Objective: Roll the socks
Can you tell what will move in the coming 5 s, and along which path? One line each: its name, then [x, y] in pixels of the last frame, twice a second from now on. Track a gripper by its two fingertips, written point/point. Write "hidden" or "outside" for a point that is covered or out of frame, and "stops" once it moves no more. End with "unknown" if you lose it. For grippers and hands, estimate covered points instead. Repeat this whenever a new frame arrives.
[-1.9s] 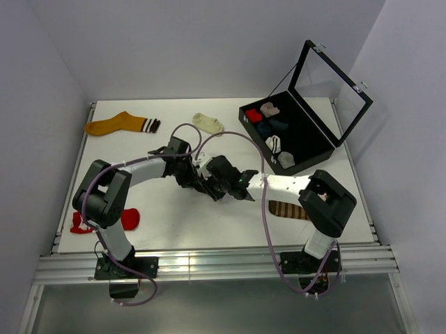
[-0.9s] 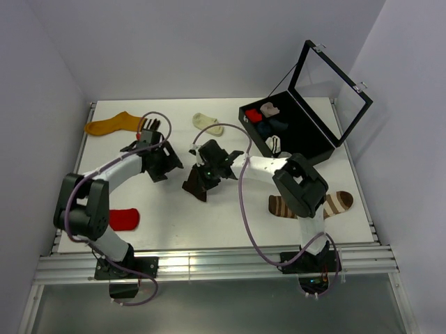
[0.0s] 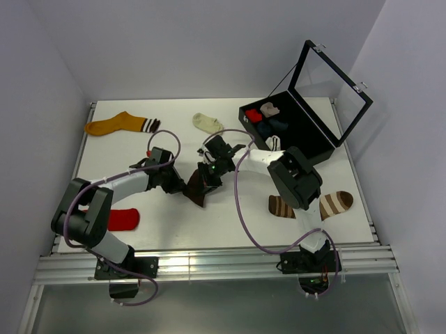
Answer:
dark brown sock: [197, 186] [206, 186] hidden hidden hidden hidden hidden [197, 193] [196, 193] [199, 194] [202, 193]
robot's left gripper: [185, 189]/[187, 187] [196, 183]/[197, 182] [198, 183]/[200, 182] [198, 183]/[200, 183] [198, 184]/[200, 183] [194, 183]/[199, 182] [198, 183]/[202, 181] [172, 191]/[184, 184] [174, 201]/[184, 193] [183, 194]/[190, 189] [192, 188]/[198, 184]
robot's right gripper: [197, 196]/[197, 196] [199, 188]/[206, 185] [197, 193]/[205, 185] [198, 193]/[205, 184] [209, 195]/[212, 191] [208, 198]/[210, 195] [206, 199]/[208, 197] [197, 201]/[199, 199] [192, 200]/[195, 199] [193, 200]/[195, 199] [200, 189]/[209, 184]

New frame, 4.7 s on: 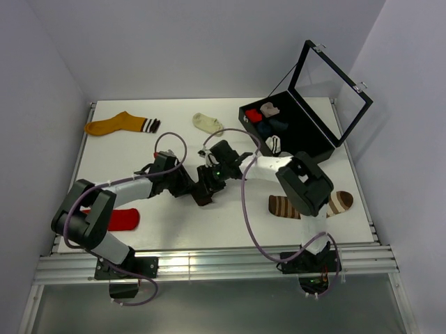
robot's left gripper: [190, 191]/[196, 186] [192, 188]/[198, 183] [192, 187]/[198, 183] [192, 187]/[199, 183] [193, 187]/[199, 183] [185, 185]/[198, 177] [177, 185]/[189, 175] [185, 192]/[195, 183] [189, 189]/[196, 182] [193, 186]/[199, 181] [193, 185]/[200, 181]
robot's right gripper: [198, 197]/[204, 196] [192, 193]/[201, 185] [195, 201]/[202, 192] [195, 196]/[204, 186] [199, 196]/[203, 190] [201, 188]/[202, 188] [201, 192]/[202, 192] [201, 192]/[202, 192] [202, 191]/[203, 191] [203, 182]/[212, 178] [193, 195]/[202, 184]

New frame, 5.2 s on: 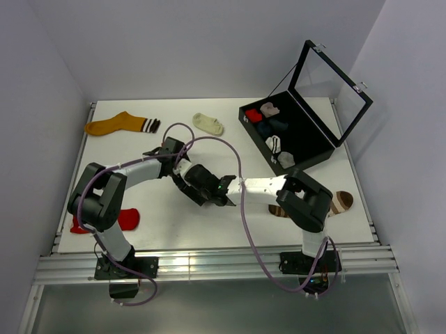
dark brown sock: hidden hidden hidden [221, 169] [277, 148] [290, 141] [290, 140] [290, 139] [290, 138] hidden hidden
robot's left gripper: [193, 185]/[200, 181] [193, 186]/[200, 181] [185, 184]/[199, 175] [141, 139]/[158, 125] [104, 151]/[127, 137] [106, 180]/[130, 167] [103, 178]/[126, 165] stops
robot's right gripper: [196, 195]/[205, 184] [198, 194]/[205, 186] [201, 192]/[203, 190] [220, 176]/[223, 174] [275, 141]/[280, 142] [289, 135]/[293, 135] [290, 137]/[294, 138] [289, 136]/[293, 137] [289, 139]/[293, 140] [288, 143]/[292, 144] [286, 141]/[295, 143]

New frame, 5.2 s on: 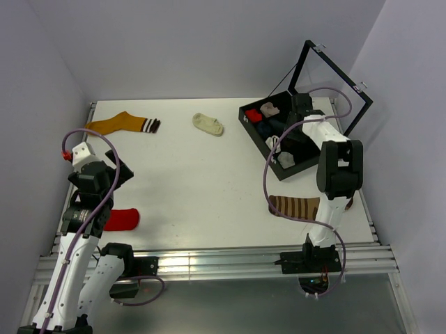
robot's left gripper: [100, 178]/[123, 164] [101, 179]/[124, 165] [101, 179]/[124, 165] [101, 179]/[124, 165] [100, 179]/[123, 165] [100, 179]/[123, 164] [100, 179]/[123, 164] [100, 179]/[123, 164] [101, 179]/[124, 165] [115, 197]/[134, 180] [132, 220]/[148, 202]
robot's right gripper: [288, 139]/[295, 141] [290, 141]/[291, 141] [288, 145]/[289, 145] [291, 130]/[292, 130] [294, 128]/[294, 128] [295, 129]/[295, 129] [297, 127]/[297, 127] [293, 135]/[293, 135] [290, 130]/[294, 131] [256, 113]/[268, 115] [252, 140]/[263, 141]

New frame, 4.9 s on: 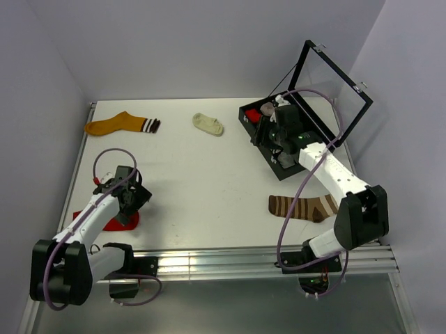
red sock with white pattern: [105, 220] [140, 199] [148, 194] [148, 193] [153, 191] [170, 188] [182, 185] [194, 183] [198, 181] stops
robot's left gripper: [130, 219]/[146, 201] [168, 191]/[185, 178] [170, 172]/[189, 162] [118, 180]/[134, 163] [134, 195]/[147, 178] [177, 200]/[189, 182] [155, 172]/[173, 160] [146, 172]/[167, 165] [138, 174]/[159, 164] [123, 181]/[143, 168] [124, 182]/[143, 169]
robot's right gripper: [252, 140]/[263, 142] [251, 137]/[262, 139] [231, 150]/[240, 148] [178, 199]/[183, 194] [185, 195]/[190, 191] [211, 177]/[216, 176] [219, 192]/[223, 191] [214, 170]/[217, 168] [191, 175]/[198, 167] [180, 208]/[186, 198] [182, 207]/[186, 199]

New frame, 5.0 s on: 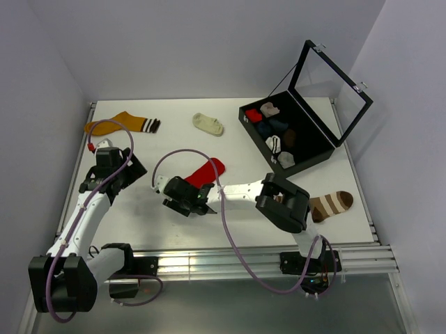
red sock with white pattern: [199, 179] [200, 177] [203, 179] [204, 181] [205, 182] [204, 183] [206, 182] [208, 180] stops
robot's left gripper: [124, 182]/[143, 169] [126, 183]/[145, 169] [150, 196]/[165, 182] [167, 199]/[179, 188] [175, 200]/[186, 189] [178, 195]/[186, 187] [182, 197]/[188, 190] [186, 193]/[186, 193] [187, 194]/[187, 194] [187, 194]/[187, 194] [187, 200]/[187, 200]
robot's right gripper: [182, 207]/[186, 199] [185, 201]/[185, 201] [188, 202]/[188, 202] [193, 201]/[193, 201] [193, 200]/[193, 200] [194, 202]/[194, 202] [194, 202]/[194, 202] [196, 199]/[198, 198] [190, 205]/[196, 198] [193, 204]/[198, 198] [191, 202]/[192, 201]

